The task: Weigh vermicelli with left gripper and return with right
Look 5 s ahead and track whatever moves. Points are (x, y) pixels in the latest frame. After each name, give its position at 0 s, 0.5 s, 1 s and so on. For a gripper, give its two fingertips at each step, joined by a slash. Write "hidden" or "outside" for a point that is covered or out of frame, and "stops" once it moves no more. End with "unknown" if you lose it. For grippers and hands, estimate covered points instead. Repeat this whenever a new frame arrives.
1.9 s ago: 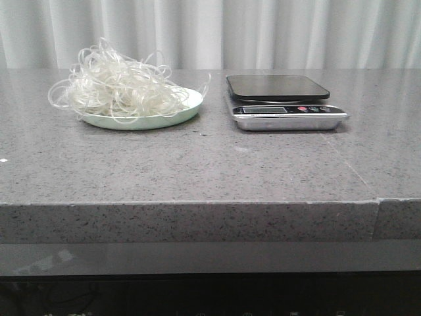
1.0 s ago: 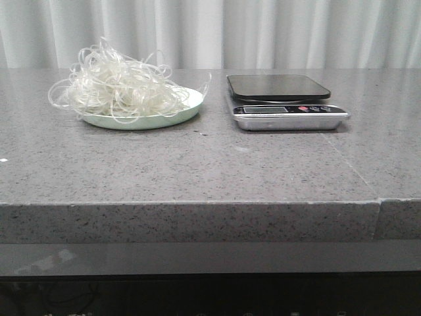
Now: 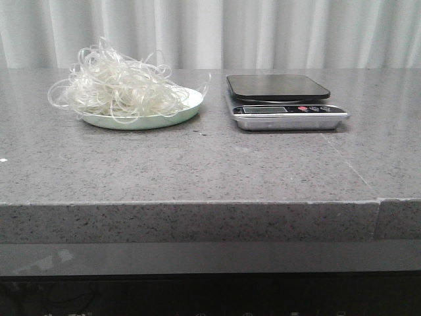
white vermicelli bundle: (122, 88) (122, 88) (122, 88) (122, 88) (122, 88) (123, 91) (124, 92) (133, 71) (232, 17) (279, 46) (283, 63)
left gripper: outside outside outside outside (9, 16)/(51, 21) (57, 55)/(99, 59) (98, 80)/(122, 83) (124, 42)/(135, 44) outside (275, 28)/(286, 27) outside

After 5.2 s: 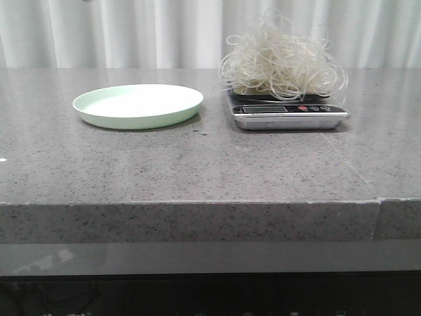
white vermicelli bundle: (282, 64) (282, 64) (282, 64) (282, 64) (282, 64) (282, 64) (282, 64) (282, 67) (280, 59) (259, 17) (178, 14)
right gripper: outside outside outside outside outside outside (249, 33)/(292, 29) (244, 57)/(278, 52) (254, 54)/(267, 53) outside outside

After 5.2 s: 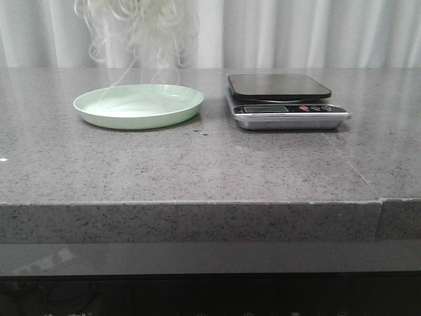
white vermicelli bundle: (141, 13) (132, 85) (130, 89) stops
right gripper: outside (111, 42)/(138, 40) (114, 1)/(151, 1) outside outside outside outside outside outside outside outside

